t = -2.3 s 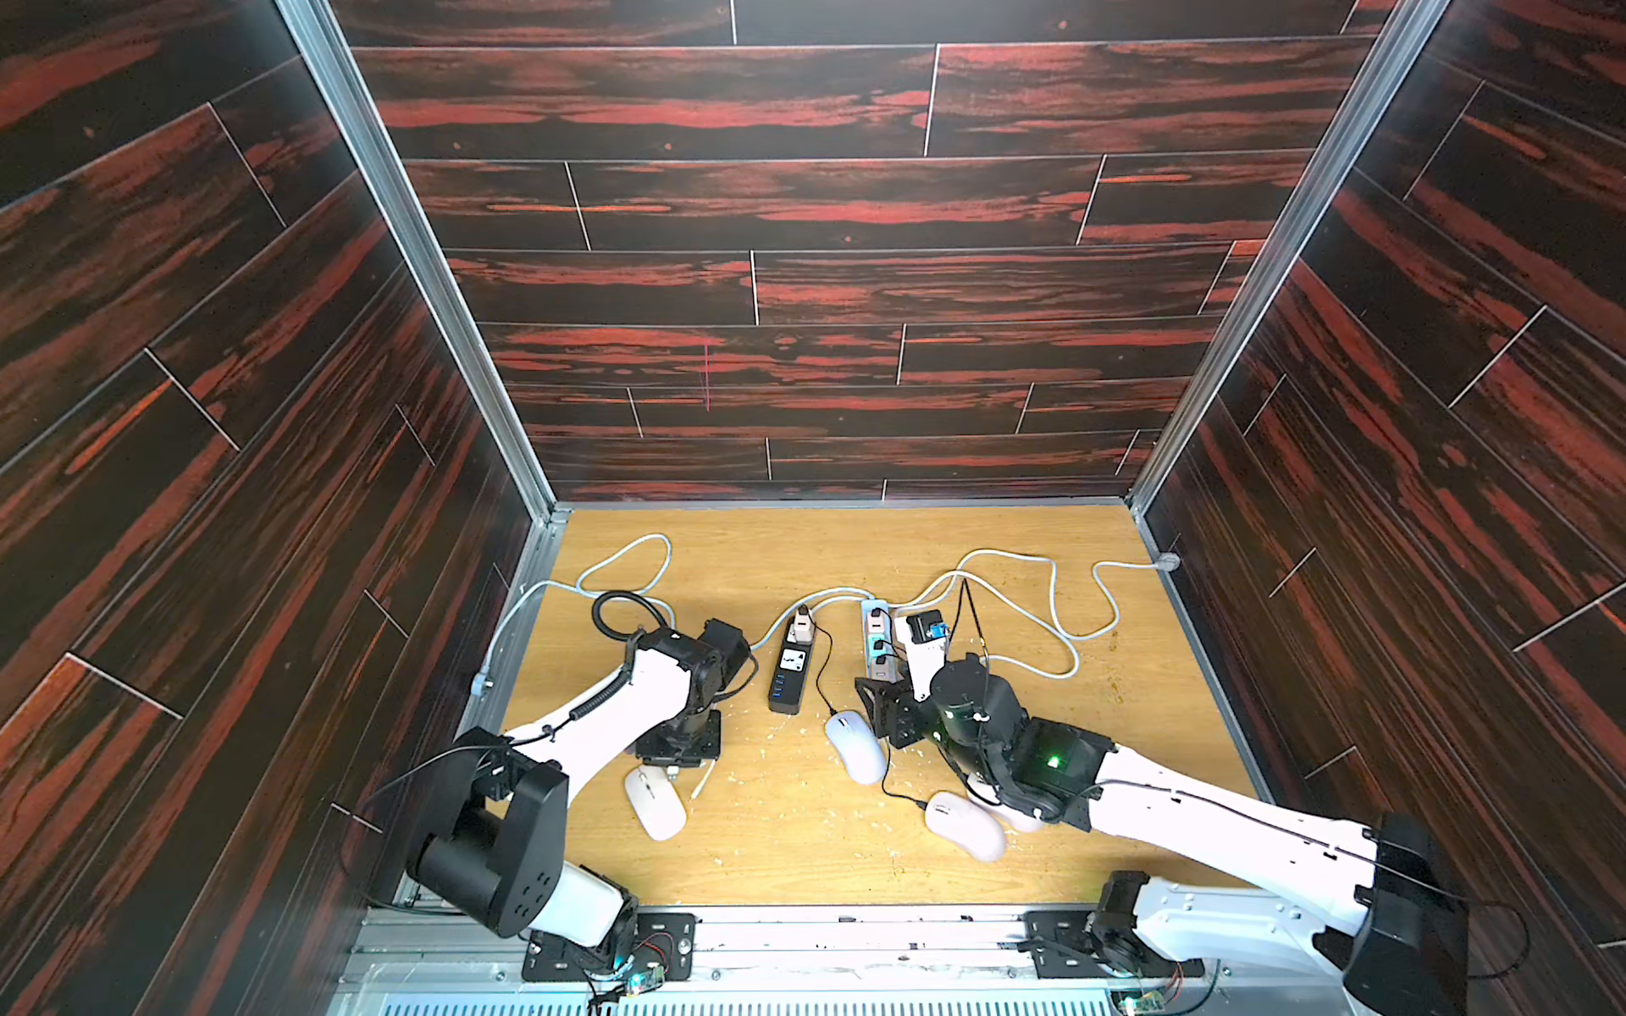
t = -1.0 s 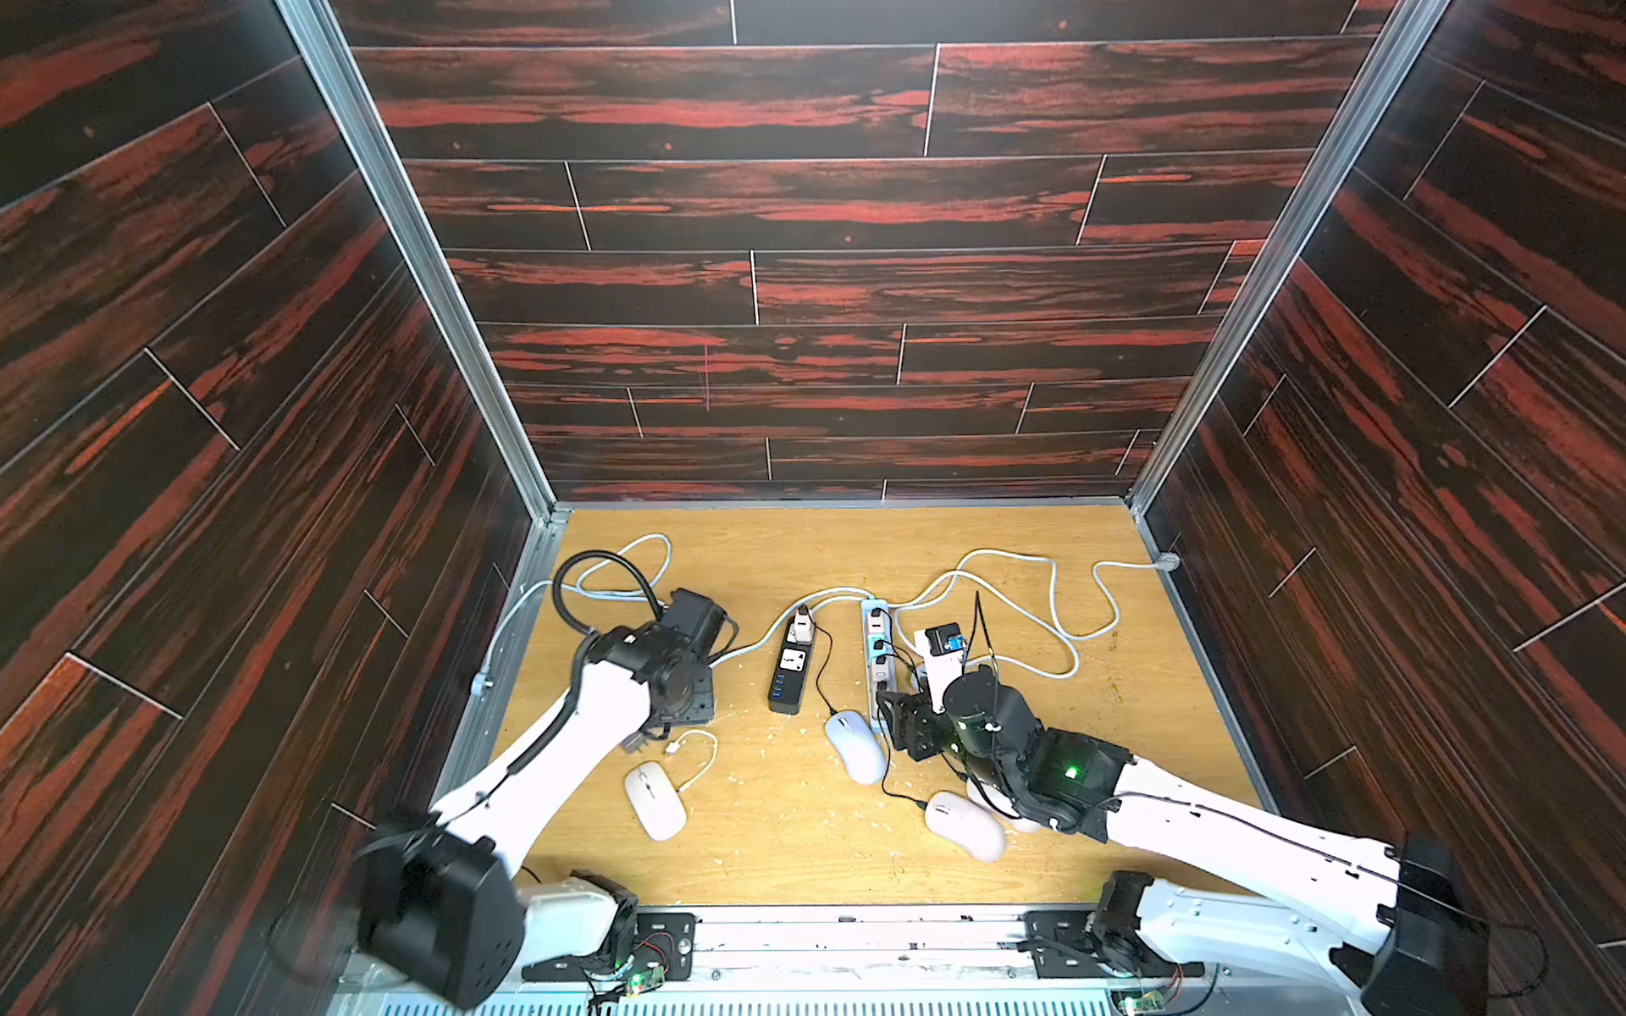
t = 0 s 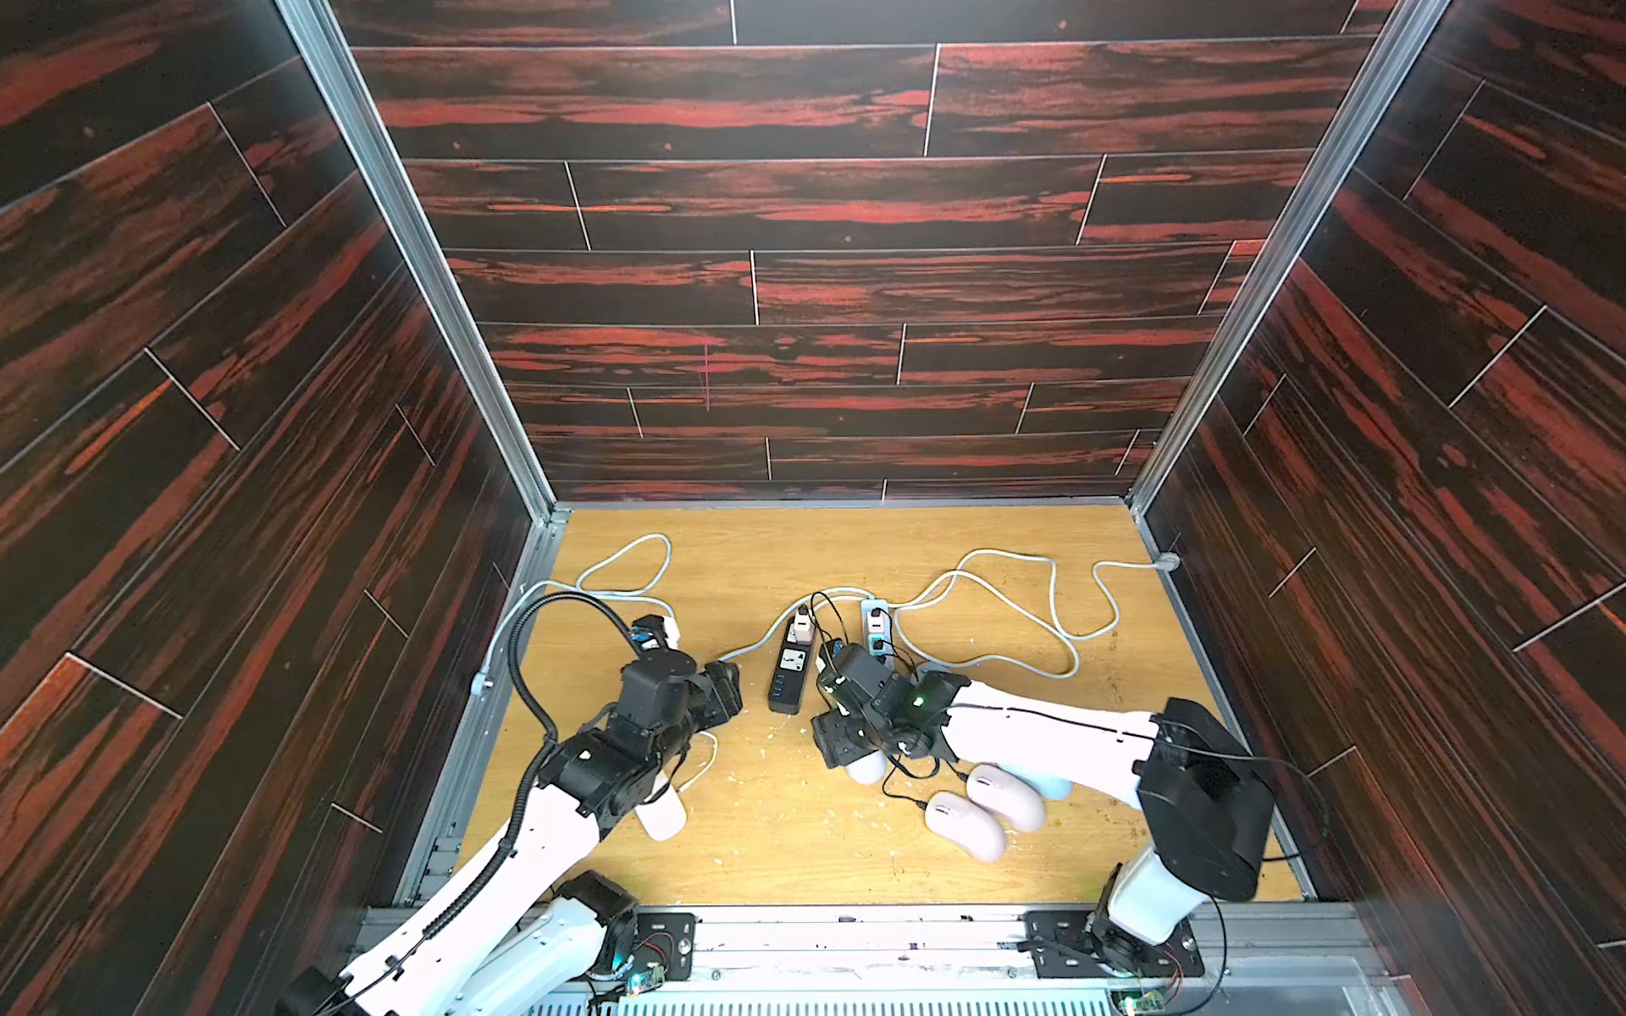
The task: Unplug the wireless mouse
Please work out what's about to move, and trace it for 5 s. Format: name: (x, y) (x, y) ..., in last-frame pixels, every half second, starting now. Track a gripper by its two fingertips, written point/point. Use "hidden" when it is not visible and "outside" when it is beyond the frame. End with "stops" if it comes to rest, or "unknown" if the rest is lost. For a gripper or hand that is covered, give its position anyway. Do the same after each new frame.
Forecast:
pale lavender mouse: (856, 747) (856, 747) (856, 747) (856, 747) (855, 746) (848, 742) (839, 742) (832, 748) (831, 749) (828, 752) (821, 763)
robot's left gripper: (696, 686)/(736, 671) (680, 695)/(728, 676) (667, 703)/(719, 682) (661, 706)/(716, 685) (662, 707)/(716, 685) (707, 700)/(753, 677) (769, 694)/(797, 678) (792, 703)/(808, 694) (798, 695)/(804, 692) (802, 692)/(802, 692) (787, 680)/(788, 679)
robot's right gripper: (817, 739)/(858, 721) (830, 746)/(875, 730) (833, 756)/(873, 741) (834, 760)/(872, 742) (836, 761)/(867, 745) (836, 756)/(866, 738) (823, 764)/(850, 742) (820, 768)/(848, 745) (819, 769)/(847, 746) (819, 771)/(847, 748) (815, 793)/(844, 771)

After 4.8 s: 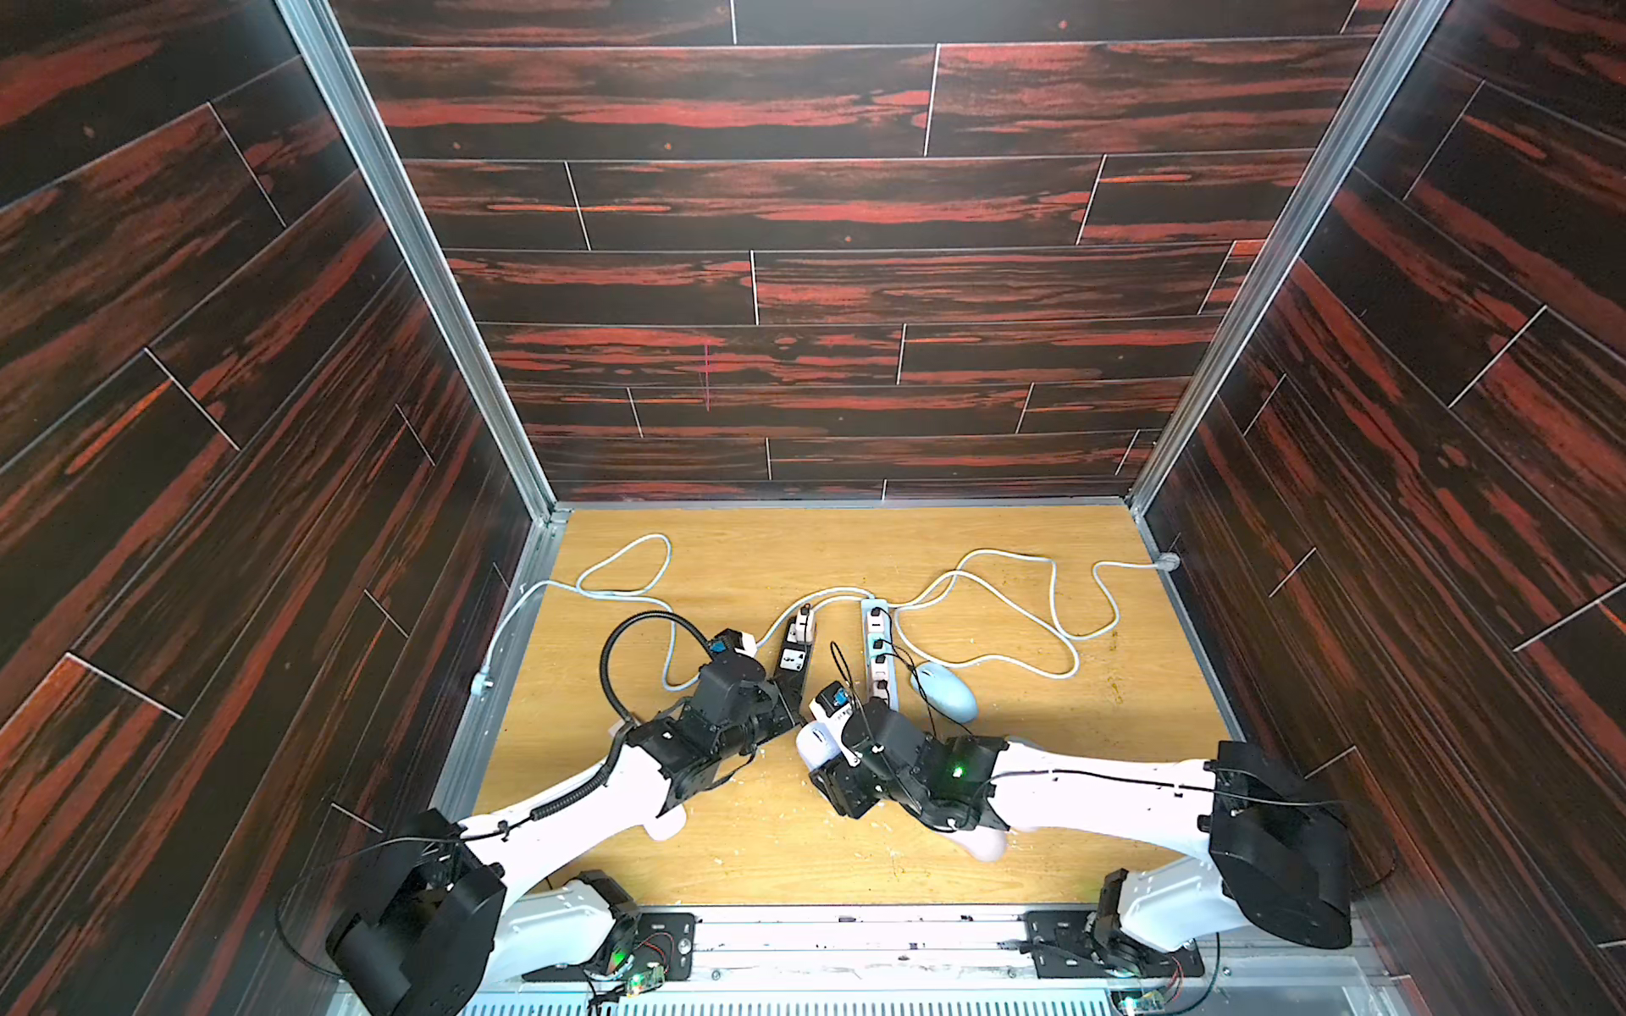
pale lavender mouse: (823, 757) (818, 771) (798, 784) (768, 794) (744, 803) stops
short black USB cable: (803, 653) (790, 649) (782, 648) (777, 649) (772, 650) (769, 656) (765, 669) stops
robot's left gripper: (796, 696)/(797, 695) (782, 674)/(783, 674) (759, 657)/(760, 656) (756, 664)/(757, 663) (754, 665)/(756, 665) (749, 686)/(750, 685) (750, 722)/(761, 720) (740, 658)/(789, 655) (771, 624)/(812, 626) (790, 624)/(816, 627) (798, 624)/(814, 626)
robot's right gripper: (813, 779)/(842, 756) (819, 805)/(850, 786) (755, 791)/(788, 785) (733, 800)/(766, 799) (725, 802)/(768, 801) (768, 778)/(809, 777) (799, 724)/(843, 709) (853, 664)/(890, 655) (895, 667)/(923, 665) (899, 681)/(927, 680) (900, 684)/(927, 683)

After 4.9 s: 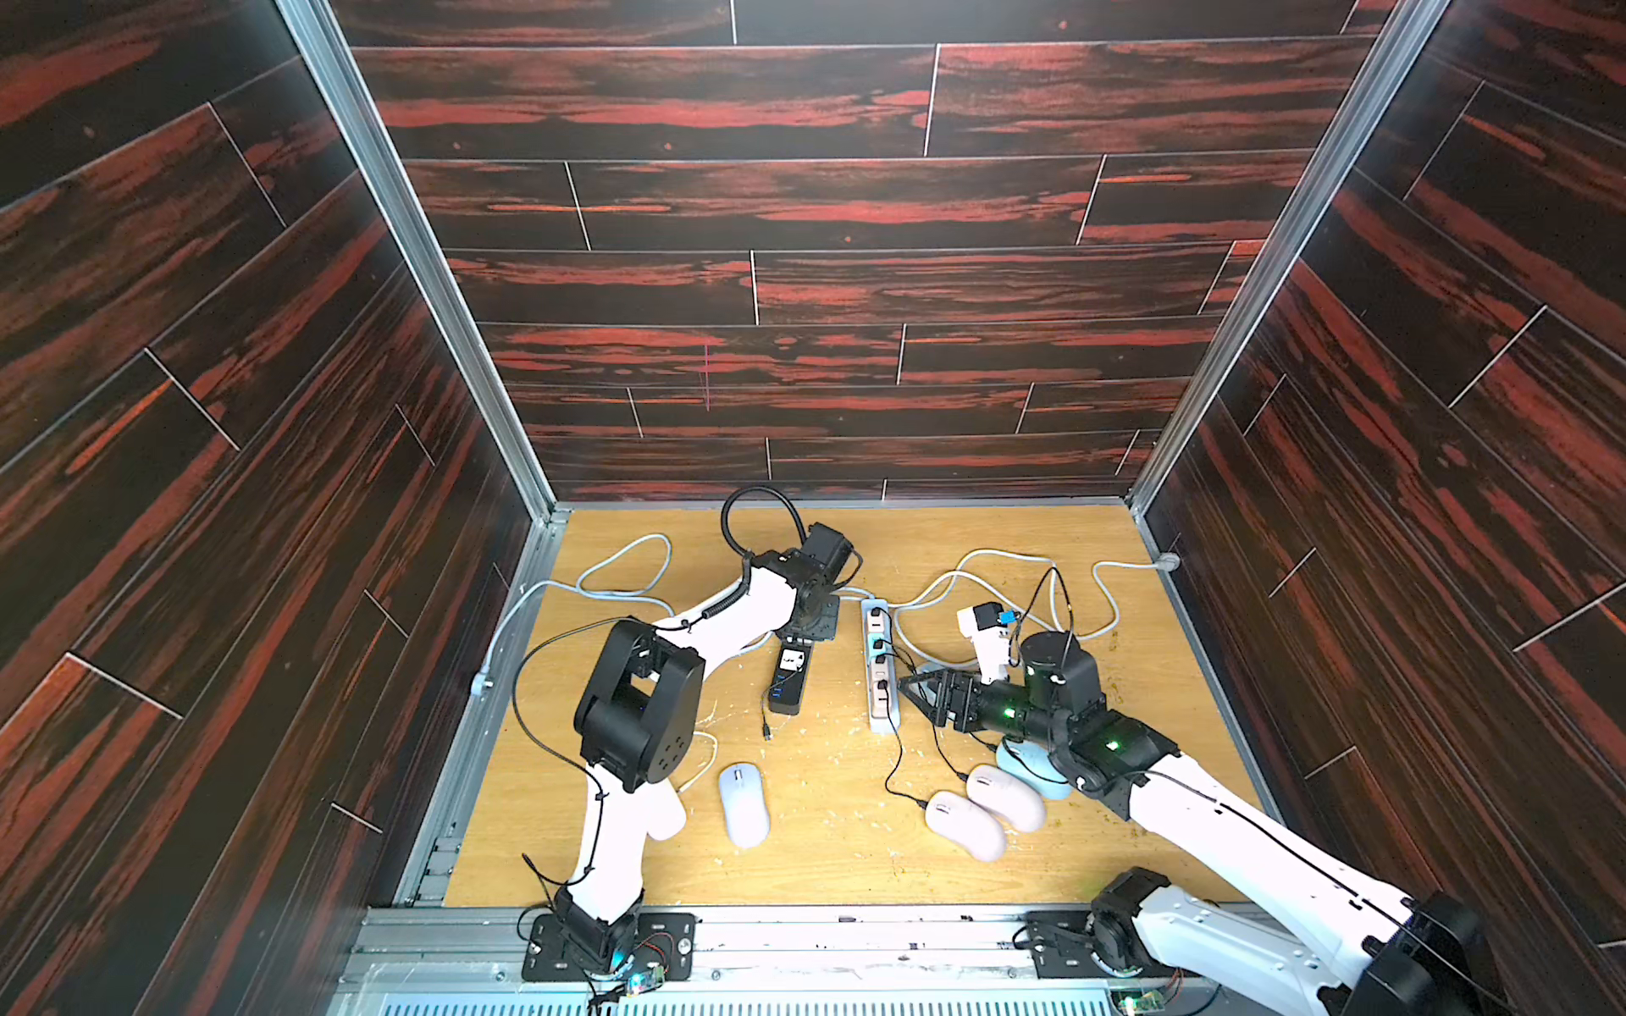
small pink USB charger: hidden hidden (783, 630) (777, 630) (773, 631) (772, 632) (771, 632) (768, 630) (753, 612) (733, 605) (751, 622)
short black USB cable: (767, 676) (762, 678) (752, 681) (750, 681) (749, 681) (749, 681) (749, 681) (747, 681) (725, 660) (699, 657) (715, 671)
robot's left gripper: (798, 624)/(814, 626) (791, 628)/(806, 628) (776, 628)/(790, 626) (771, 628)/(785, 625) (765, 627)/(777, 623) (764, 627)/(776, 623) (764, 627)/(777, 623) (763, 625)/(775, 620) (749, 607)/(762, 603) (723, 600)/(737, 595) (719, 612)/(734, 607)
robot's right gripper: (899, 684)/(927, 683) (879, 684)/(907, 685) (825, 667)/(852, 673) (795, 657)/(822, 666) (781, 658)/(807, 670) (773, 664)/(797, 676) (773, 662)/(789, 672) (774, 660)/(788, 669) (776, 659)/(789, 667) (782, 661)/(809, 672) (792, 624)/(827, 623)

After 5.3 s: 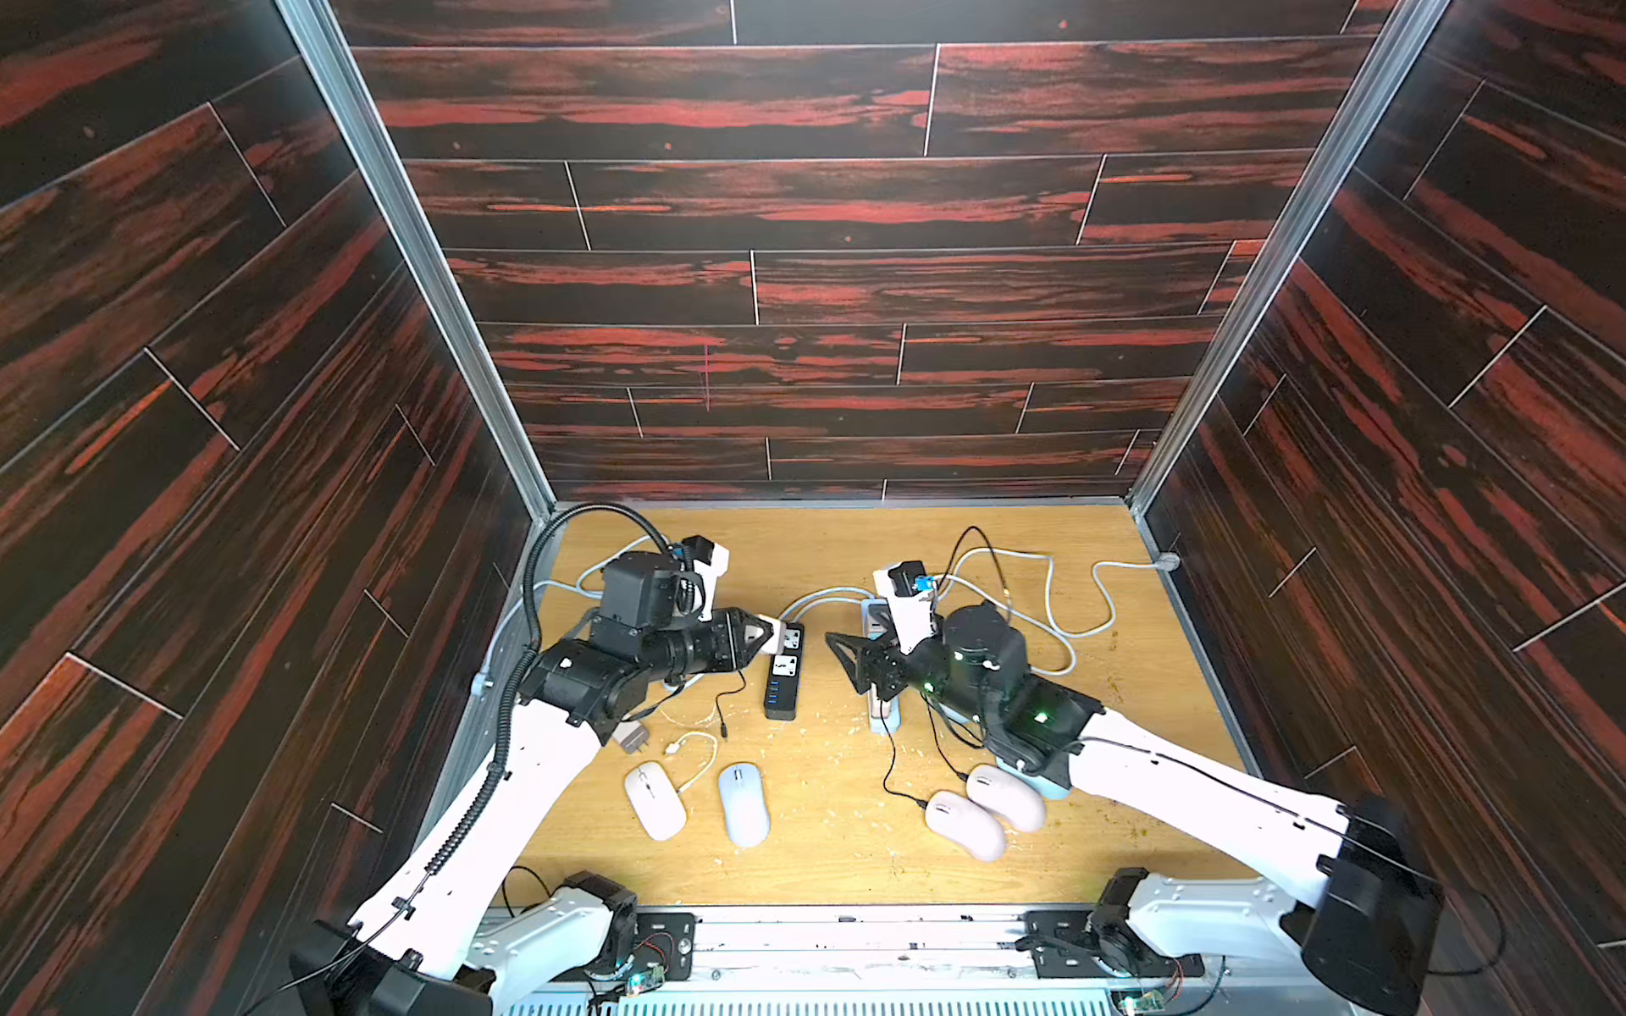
robot's left gripper: (754, 631)/(769, 629) (772, 639)/(786, 639) (781, 645)/(794, 645) (786, 647)/(800, 647) (784, 645)/(803, 646) (754, 618)/(778, 619) (764, 620)/(781, 620) (764, 621)/(787, 620) (769, 626)/(786, 625) stops
robot's right gripper: (826, 637)/(866, 612) (811, 667)/(846, 596) (787, 676)/(811, 606) (782, 668)/(798, 620) (783, 664)/(793, 631) stops

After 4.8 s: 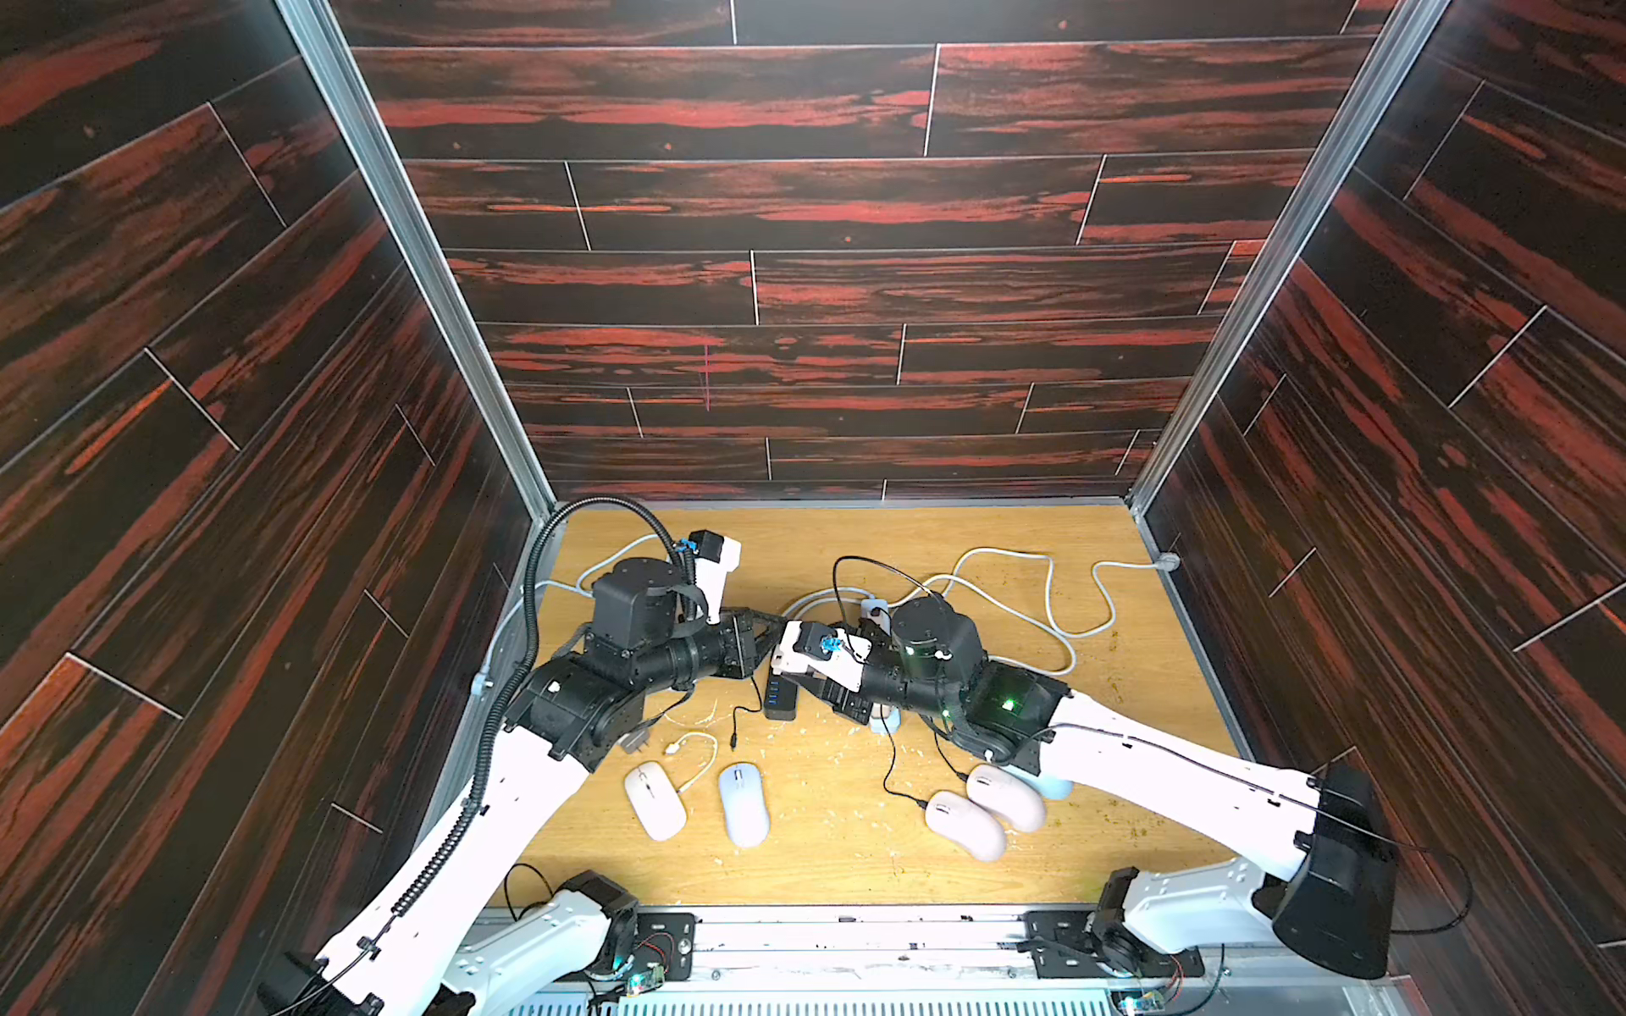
small pink USB charger: (785, 655) (780, 658) (790, 660) (787, 676) (738, 690) (724, 707) (719, 711) (719, 711) (719, 711) hidden (719, 711)
short black USB cable: (752, 698) (744, 698) (727, 704) (677, 706) (627, 742) (615, 742) (617, 742) (621, 742) (688, 740) (772, 741) (816, 795)
robot's left gripper: (779, 625)/(785, 625) (767, 623)/(774, 623) (750, 626)/(758, 626) (679, 617)/(687, 615) (629, 649)/(637, 645) (610, 657)/(616, 652) (611, 657)/(617, 652) (614, 658)/(620, 653) (686, 663)/(693, 659) (768, 668)/(775, 664) (793, 720)/(800, 716)
robot's right gripper: (785, 671)/(796, 638) (776, 671)/(787, 638) (805, 678)/(816, 647) (776, 697)/(793, 675) (727, 694)/(748, 682) (716, 702)/(737, 690) (710, 714)/(731, 701) (713, 717)/(738, 702) (795, 675)/(820, 661) (880, 688)/(906, 678) (892, 696)/(918, 687)

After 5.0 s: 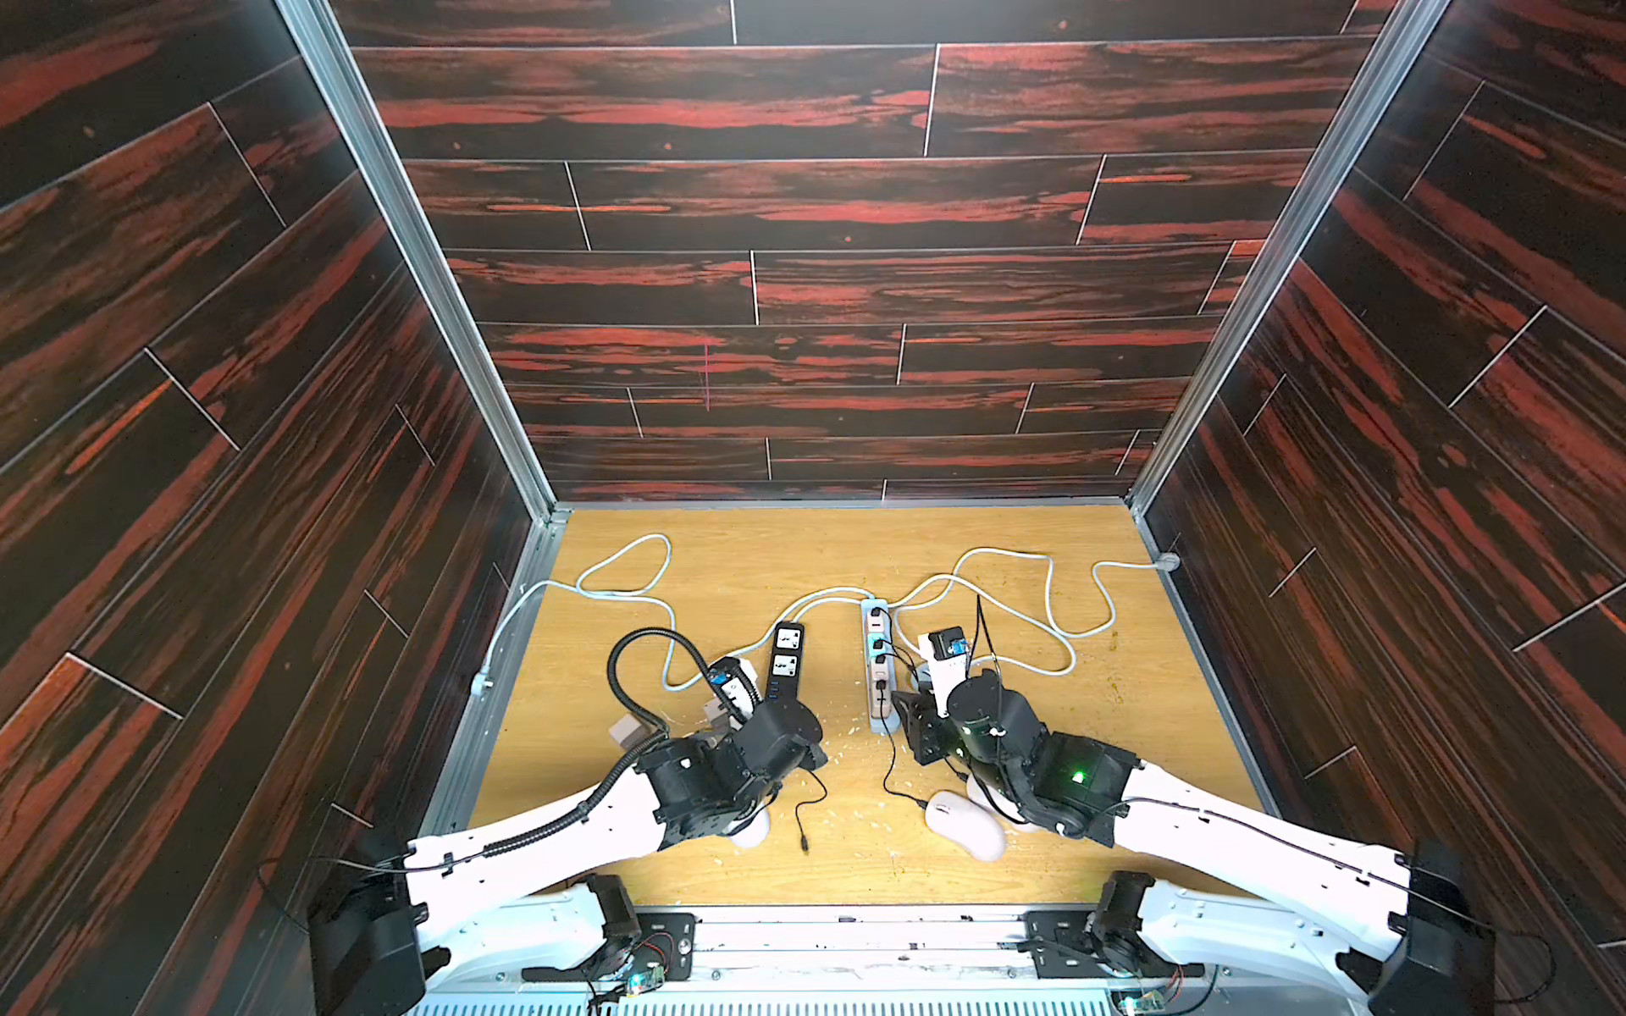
short black USB cable: (816, 795) (765, 818) (760, 815) (772, 792) stops
robot's left gripper: (792, 720)/(799, 716) (754, 718)/(762, 714) (745, 715)/(751, 710) (733, 703)/(749, 688) (718, 698)/(759, 670) (774, 706)/(829, 701) (783, 727)/(846, 723) (780, 718)/(840, 715) (781, 718)/(836, 715) (768, 709)/(820, 703) (755, 709)/(807, 700)
robot's right gripper: (892, 696)/(918, 687) (896, 703)/(922, 695) (897, 708)/(923, 701) (899, 710)/(924, 704) (903, 716)/(929, 708) (921, 761)/(954, 754) (934, 813)/(985, 801) (920, 821)/(971, 807) (921, 854)/(966, 829) stops

